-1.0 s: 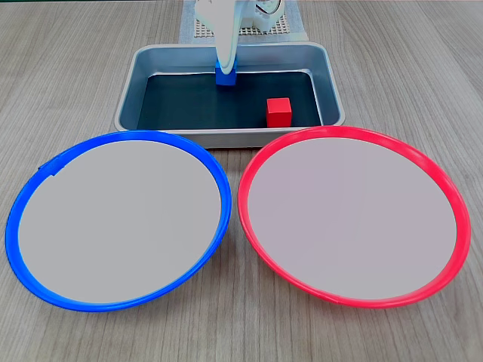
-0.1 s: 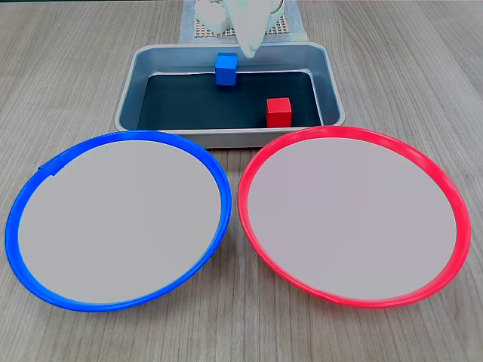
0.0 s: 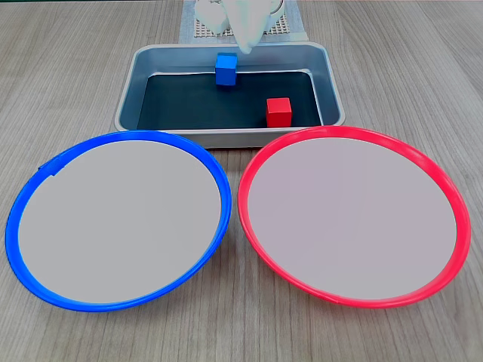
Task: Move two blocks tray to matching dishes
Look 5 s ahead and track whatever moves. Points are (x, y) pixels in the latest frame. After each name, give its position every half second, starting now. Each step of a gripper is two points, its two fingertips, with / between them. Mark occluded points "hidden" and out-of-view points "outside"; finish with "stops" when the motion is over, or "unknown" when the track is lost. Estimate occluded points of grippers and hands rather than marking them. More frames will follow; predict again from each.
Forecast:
blue block: (226, 70) (226, 70) (217, 72) (182, 99) (144, 201) (129, 249) stops
red block: (278, 112) (278, 112) (278, 112) (278, 112) (278, 112) (278, 112) (278, 112) (321, 98) (349, 195) (358, 221) (363, 224)
white robot gripper: (244, 53)/(248, 53) (202, 36)/(246, 34) (198, 72)/(229, 69) (164, 94)/(203, 104) (142, 126)/(172, 131) (179, 129)/(213, 129) (254, 112)/(303, 109) (299, 101)/(345, 99) (308, 175)/(377, 177) (288, 160)/(342, 162) (262, 117)/(290, 118)

